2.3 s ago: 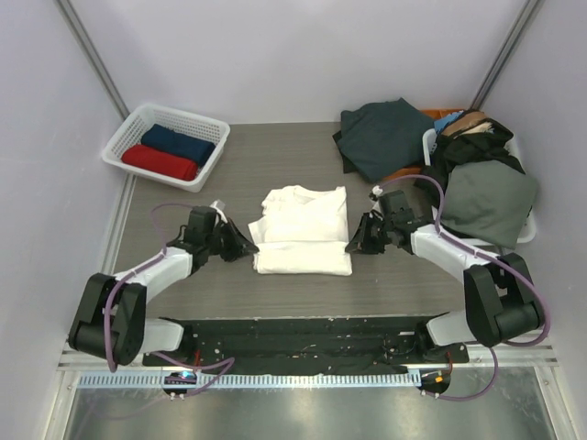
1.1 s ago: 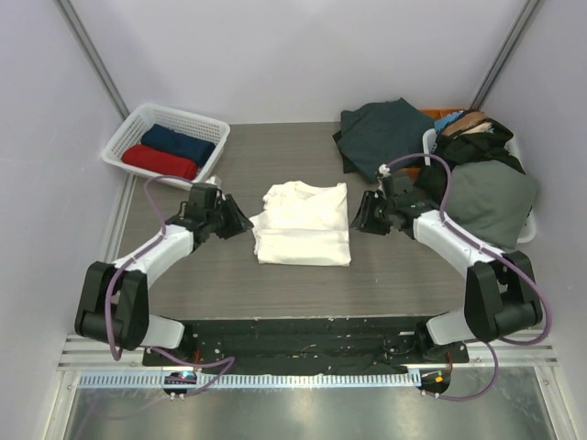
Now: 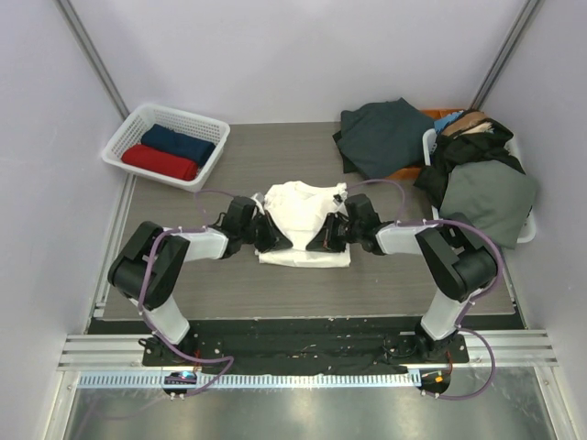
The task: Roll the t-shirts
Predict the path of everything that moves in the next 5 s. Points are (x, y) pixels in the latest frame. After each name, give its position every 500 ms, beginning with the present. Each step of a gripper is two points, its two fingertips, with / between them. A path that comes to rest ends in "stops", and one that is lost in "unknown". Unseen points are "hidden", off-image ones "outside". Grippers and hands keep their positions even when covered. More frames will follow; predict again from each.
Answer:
robot's left gripper: (290, 244)/(290, 244) (270, 244)/(270, 244) (247, 244)/(255, 242) (247, 264)/(256, 262) (252, 263)/(261, 261) (261, 260)/(262, 260) (259, 263)/(259, 263) (262, 259)/(262, 259) (261, 238)/(261, 237) (261, 238)/(261, 238) (260, 268)/(260, 267)
robot's right gripper: (310, 247)/(310, 247) (343, 245)/(343, 245) (351, 246)/(360, 248) (342, 267)/(351, 267) (343, 268)/(350, 268) (345, 267)/(345, 267) (346, 269)/(346, 269) (345, 262)/(345, 262) (346, 238)/(346, 238) (344, 236)/(344, 236) (347, 263)/(347, 263)

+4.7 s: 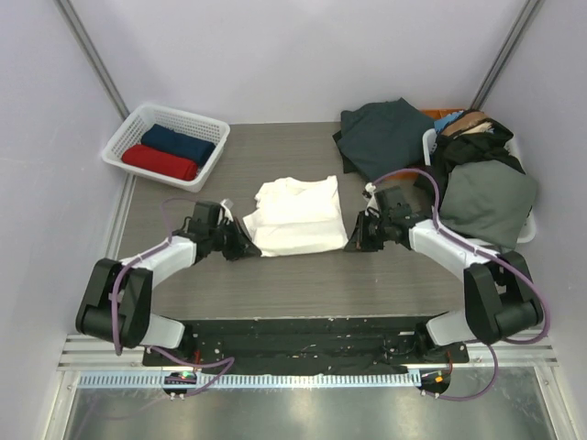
white t-shirt: (296, 218) (299, 238) (298, 229) (296, 218) (295, 213) (300, 226) (300, 237) stops
robot's left gripper: (260, 252)/(260, 252) (259, 269)/(259, 269) (259, 250)/(259, 250) (259, 233)/(259, 233) (261, 223)/(261, 223) (264, 227)/(264, 227) (260, 240)/(261, 240) (252, 236)/(259, 233) (261, 219)/(262, 219) (283, 235)/(283, 235) (281, 239)/(281, 239)
robot's right gripper: (347, 249)/(347, 249) (349, 267)/(349, 267) (346, 249)/(346, 249) (342, 226)/(342, 226) (338, 213)/(338, 213) (341, 236)/(341, 236) (348, 249)/(348, 249) (347, 247)/(355, 249) (321, 226)/(321, 226) (295, 242)/(295, 242) (317, 243)/(317, 243)

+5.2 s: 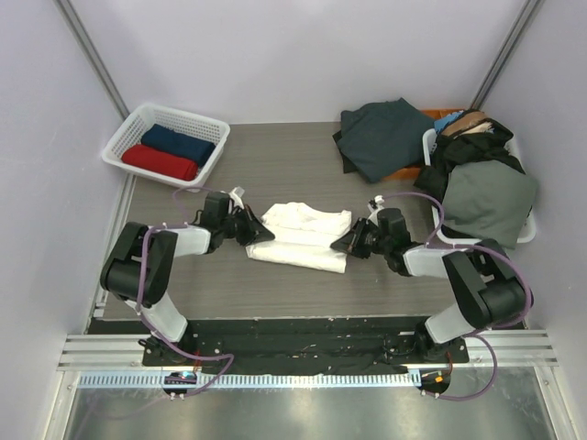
white t-shirt: (300, 238) (300, 238) (299, 238) (298, 238) (308, 251) (317, 254) (319, 253) (320, 252) (321, 251) (325, 253) (327, 256)
robot's left gripper: (273, 236)/(273, 236) (257, 221)/(262, 218) (260, 238)/(260, 237) (269, 223)/(269, 223) (304, 213)/(305, 213) (270, 183)/(274, 181) (205, 183)/(208, 178) (207, 185)/(210, 181) stops
robot's right gripper: (333, 246)/(333, 246) (340, 233)/(346, 233) (339, 240)/(339, 240) (332, 256)/(332, 256) (324, 273)/(325, 273) (282, 255)/(314, 243) (265, 259)/(286, 247) (271, 254)/(289, 244) (291, 255)/(304, 247) (301, 255)/(304, 254) (306, 254)/(309, 253)

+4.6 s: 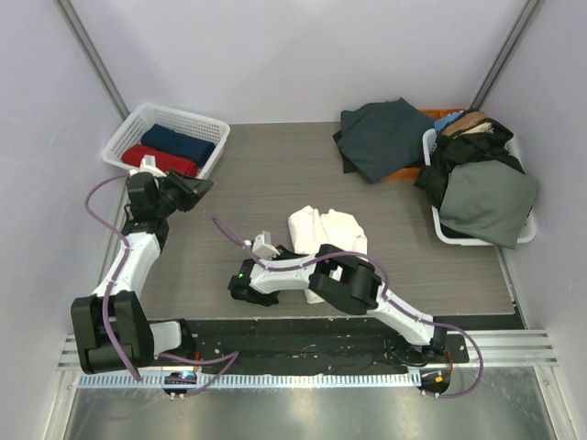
robot's left gripper: (208, 186)/(211, 182) (210, 188)/(213, 184) (227, 195)/(230, 191) (262, 211)/(266, 208) (294, 223)/(298, 222) (315, 221)/(318, 220) (323, 221)/(326, 221) (326, 222)/(328, 222) (328, 221)/(330, 221) stops
robot's right gripper: (307, 257)/(310, 255) (305, 256)/(308, 255) (303, 257)/(307, 256) (305, 255)/(307, 255) (307, 254)/(308, 256) (310, 254)/(311, 256) (312, 253)/(313, 256) (317, 248)/(325, 253) (330, 246)/(339, 248) (322, 268)/(322, 268) (322, 281)/(322, 281)

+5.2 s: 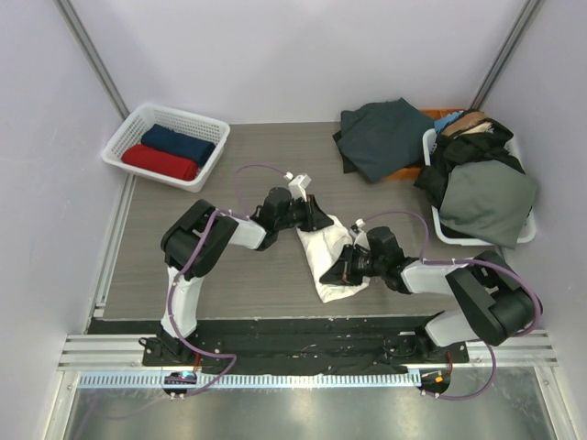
white t-shirt: (332, 258) (331, 257) (330, 256) (333, 254) (335, 253) (336, 252) (337, 252) (338, 251) stops
robot's left gripper: (332, 223)/(334, 223) (324, 208)/(327, 208) (312, 208)/(312, 208) (319, 223)/(320, 222) (320, 223)/(320, 223) (324, 222)/(324, 222) (328, 221)/(328, 221) stops
robot's right gripper: (323, 280)/(323, 280) (324, 280)/(324, 280) (324, 280)/(324, 280) (324, 280)/(324, 280) (333, 266)/(336, 266) (301, 263)/(324, 252) (309, 270)/(326, 251) (312, 264)/(321, 247) (325, 255)/(332, 239) (327, 256)/(335, 244) (329, 255)/(335, 247)

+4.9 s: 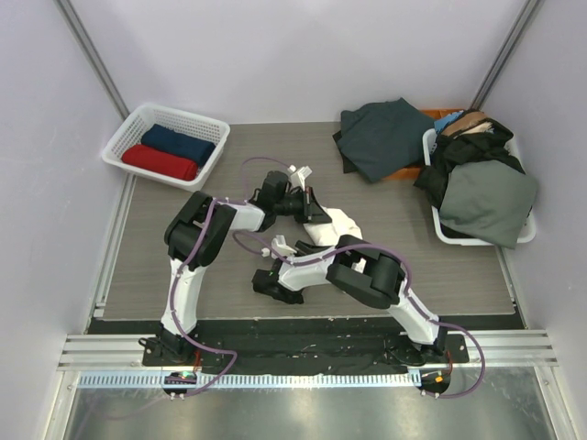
white t-shirt: (340, 248) (341, 248) (341, 246) (339, 246) (328, 247) (320, 252) (317, 255) (316, 257) (322, 259) (326, 261) (327, 261)
robot's left gripper: (331, 220)/(331, 220) (333, 215)/(334, 215) (316, 170)/(317, 169) (295, 190)/(297, 189) (289, 199)/(291, 198) (313, 211)/(315, 211) (320, 224)/(322, 224) (314, 236)/(316, 236) (316, 237)/(317, 237) stops
robot's right gripper: (329, 256)/(335, 247) (329, 255)/(335, 247) (329, 256)/(336, 249) (323, 256)/(335, 251) (316, 254)/(327, 255) (314, 259)/(319, 263) (313, 260)/(317, 265) (310, 258)/(320, 264) (322, 252)/(343, 258) (351, 248)/(375, 259) (354, 279)/(371, 298)

